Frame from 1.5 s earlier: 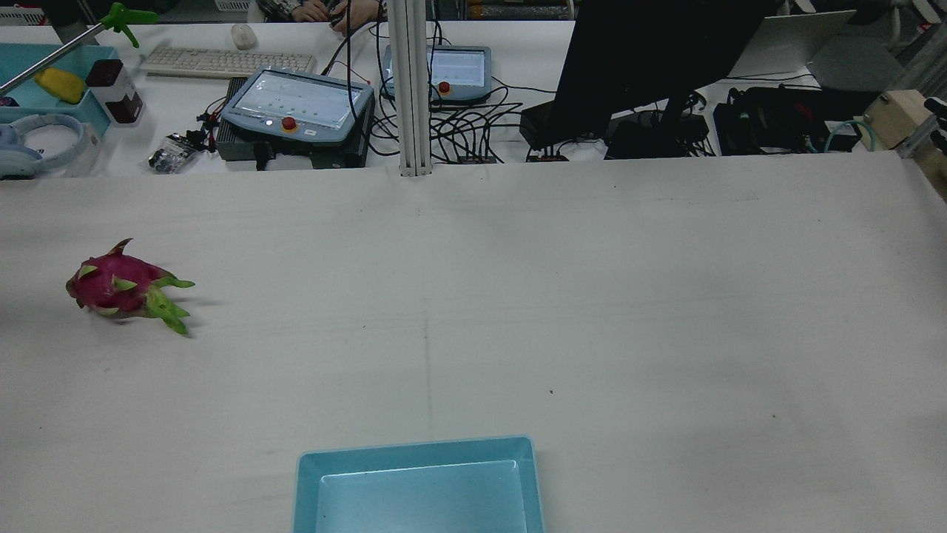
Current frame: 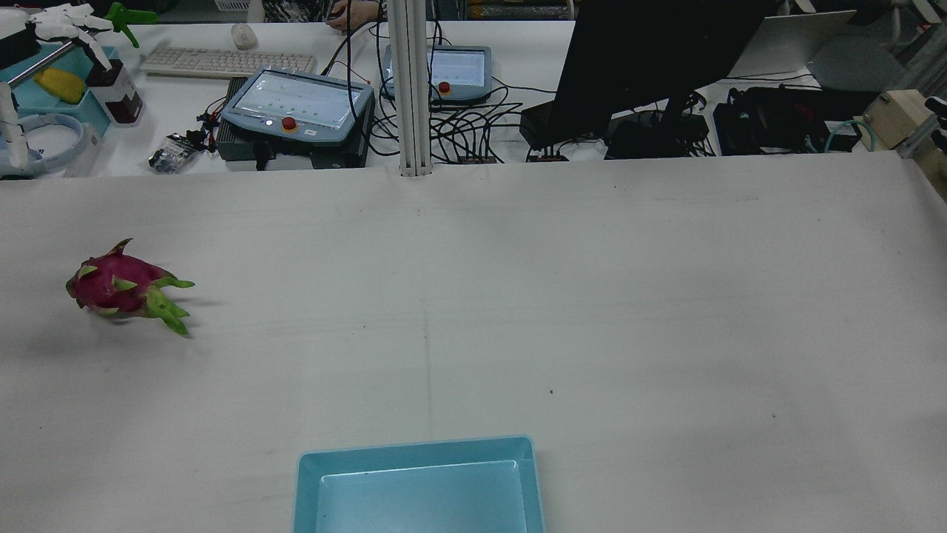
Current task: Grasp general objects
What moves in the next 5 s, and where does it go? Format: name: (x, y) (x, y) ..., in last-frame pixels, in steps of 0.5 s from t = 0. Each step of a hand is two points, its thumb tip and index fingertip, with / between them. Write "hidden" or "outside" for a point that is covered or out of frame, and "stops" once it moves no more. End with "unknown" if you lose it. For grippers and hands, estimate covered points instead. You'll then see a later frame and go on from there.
pink dragon fruit: (126, 287) (126, 287) (126, 287) (126, 287) (126, 287) (128, 286) (133, 284) (130, 284) (121, 283) (127, 277) (145, 269)
white computer mouse: (244, 36) (244, 36) (244, 36) (244, 36) (244, 36) (249, 36) (263, 36) stops
white five-fingered robot hand: (21, 164)/(108, 68) (56, 235)/(145, 142) (76, 278)/(166, 187) (58, 309)/(151, 221) (49, 317)/(142, 228) (64, 327)/(153, 238) (83, 340)/(163, 250) (79, 338)/(157, 252) (68, 331)/(138, 258) (57, 317)/(146, 251) (66, 302)/(169, 244)

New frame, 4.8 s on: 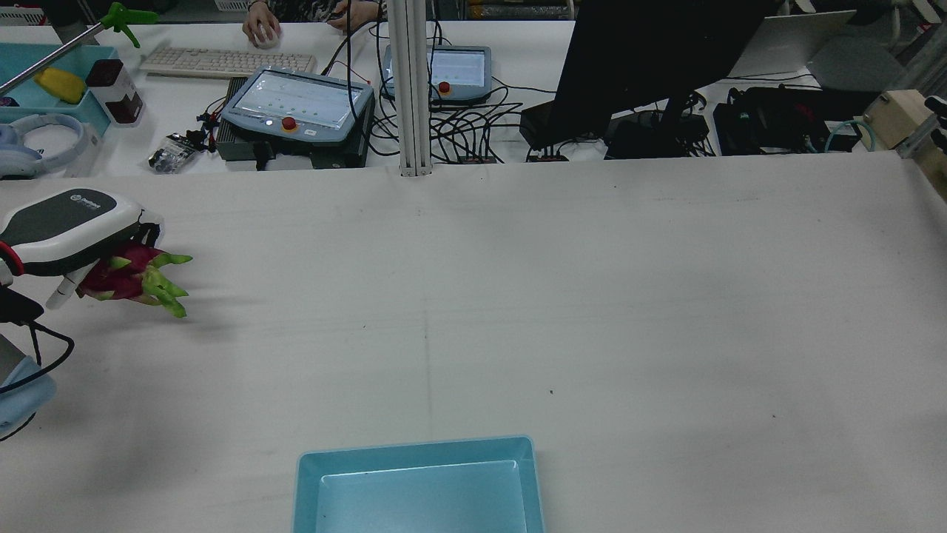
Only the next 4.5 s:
pink dragon fruit: (130, 274) (181, 269) (348, 374) (389, 434) hidden hidden (423, 532) hidden (465, 526) (465, 526)
white five-fingered robot hand: (50, 308)/(151, 247) (102, 297)/(209, 244) (263, 385)/(385, 345) (299, 439)/(434, 407) (337, 502)/(483, 490) (347, 532)/(489, 532) (346, 532)/(488, 532) (344, 532)/(490, 532) (277, 440)/(428, 382) (47, 145)/(148, 61)

